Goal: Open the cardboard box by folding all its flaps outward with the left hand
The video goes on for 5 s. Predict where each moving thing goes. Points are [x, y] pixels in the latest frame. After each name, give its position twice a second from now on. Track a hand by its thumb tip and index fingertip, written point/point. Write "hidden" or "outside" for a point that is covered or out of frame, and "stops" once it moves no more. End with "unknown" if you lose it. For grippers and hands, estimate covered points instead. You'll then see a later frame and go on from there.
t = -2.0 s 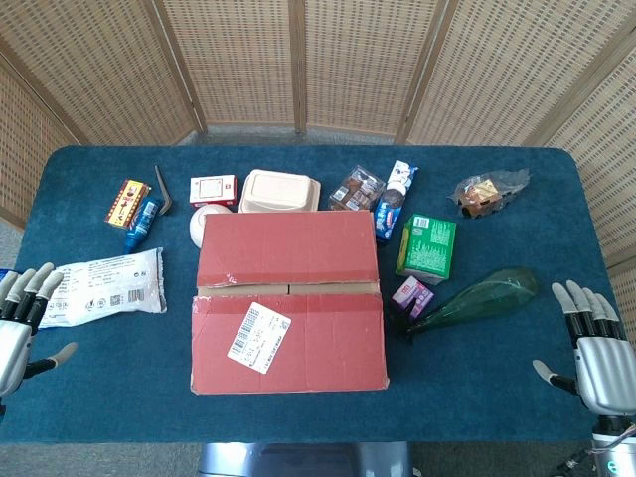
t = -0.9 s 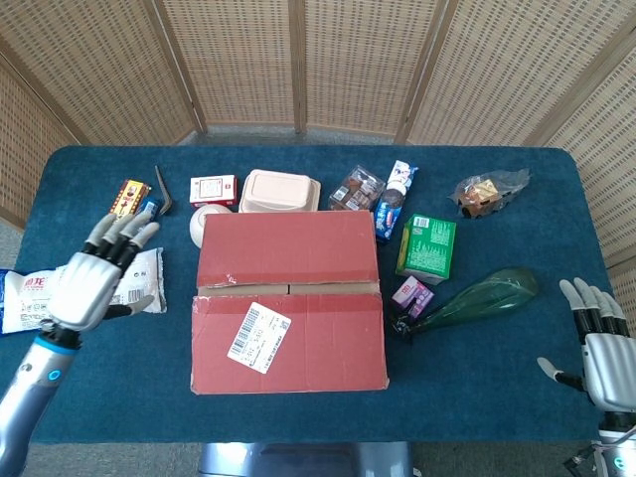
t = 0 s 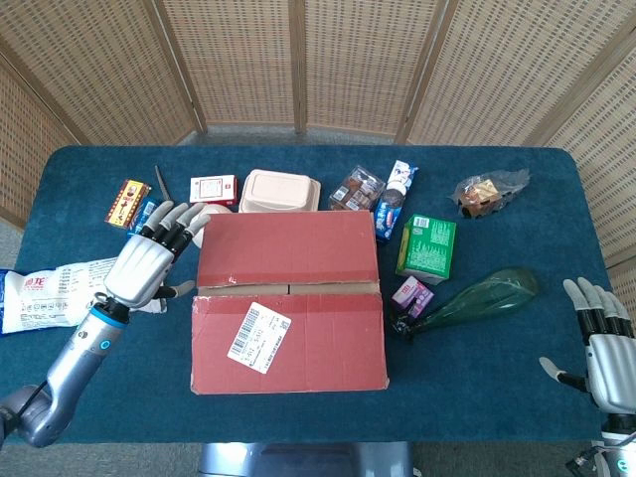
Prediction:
red cardboard box: [289, 303] [289, 303] [289, 303] [289, 299] [288, 281] [289, 267] [289, 272] stops
left hand: [194, 283]/[209, 217] [209, 274]/[223, 203] [212, 263]/[226, 187] [204, 233]/[213, 151] [198, 193]/[202, 115] [227, 174]/[239, 95] [236, 199]/[255, 123] [225, 256]/[251, 181] [224, 289]/[243, 221] [236, 297]/[231, 256] [238, 320]/[238, 284]
right hand: [541, 359]/[565, 281] [542, 359]/[566, 281] [541, 358]/[567, 280] [541, 359]/[566, 281] [541, 359]/[565, 281] [542, 356]/[567, 279] [540, 357]/[563, 279] [533, 357]/[555, 279] [528, 357]/[548, 280] stops

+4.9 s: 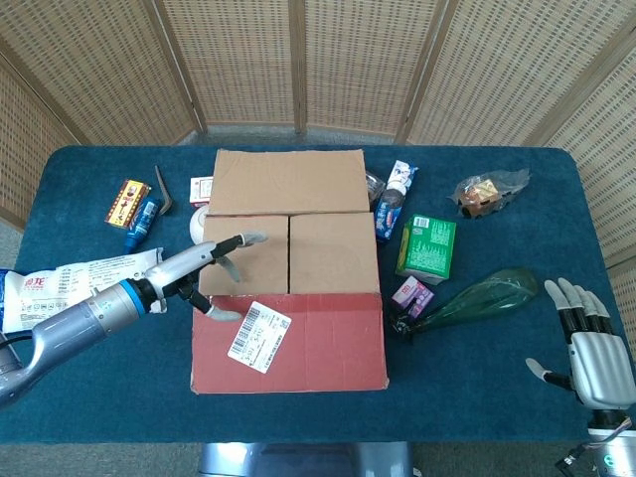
red cardboard box: [289, 275] [289, 275] [289, 275] [289, 275] [289, 275] [289, 276] [288, 294] [289, 319] [289, 310] stops
left hand: [240, 316]/[238, 281] [230, 336]/[237, 297] [227, 353]/[233, 312] [220, 368]/[228, 331] [213, 386]/[227, 357] [218, 406]/[234, 382] [222, 432]/[239, 406] [231, 450]/[242, 423] [244, 419]/[284, 347] [237, 366]/[278, 298] [249, 325]/[283, 256]

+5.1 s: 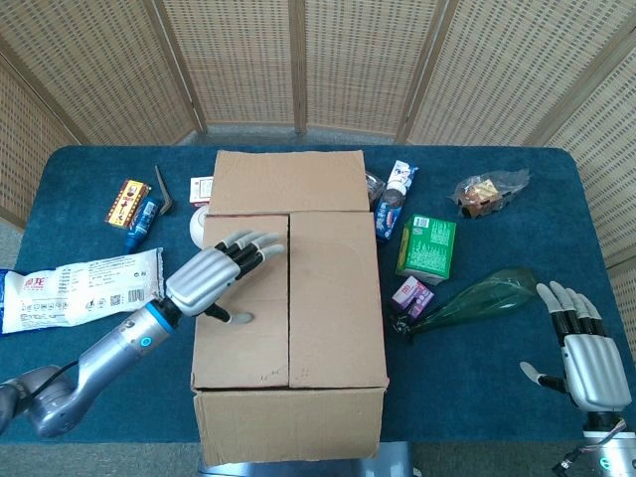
red cardboard box: [289, 311] [289, 311] [289, 311] [290, 311] [290, 311] [297, 310] [321, 307] [310, 310] stops
left hand: [252, 317]/[284, 247] [286, 303]/[318, 237] [299, 305]/[336, 237] [317, 295]/[352, 222] [344, 280]/[391, 205] [388, 269]/[430, 195] [396, 267]/[435, 193] [338, 285]/[374, 226] [305, 306]/[321, 265] [316, 318]/[311, 287] [319, 324]/[311, 294]
right hand: [521, 363]/[539, 285] [525, 362]/[545, 283] [527, 361]/[548, 282] [527, 362]/[548, 283] [529, 361]/[551, 281] [532, 360]/[555, 280] [529, 361]/[552, 281] [526, 360]/[547, 281] stops

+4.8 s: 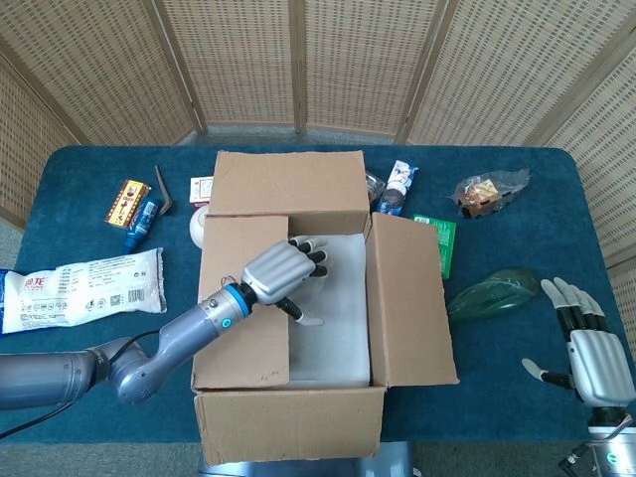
red cardboard box: [312, 310] [312, 310] [311, 309] [309, 308] [307, 307] [306, 307] [295, 306] [287, 306] stops
left hand: [323, 322]/[317, 291] [314, 327]/[302, 299] [307, 322]/[291, 294] [295, 316]/[277, 287] [273, 310]/[255, 277] [242, 308]/[224, 274] [203, 311]/[184, 277] [168, 314]/[147, 284] [140, 313]/[119, 288] [74, 298]/[70, 221] [31, 339]/[18, 262]
right hand: [523, 360]/[543, 281] [525, 360]/[546, 280] [525, 360]/[546, 281] [522, 361]/[543, 282] [517, 364]/[536, 284] [514, 367]/[530, 287] [512, 368]/[527, 289] [510, 369]/[525, 289] [509, 371]/[523, 291] [508, 372]/[522, 291] [516, 366]/[530, 287]

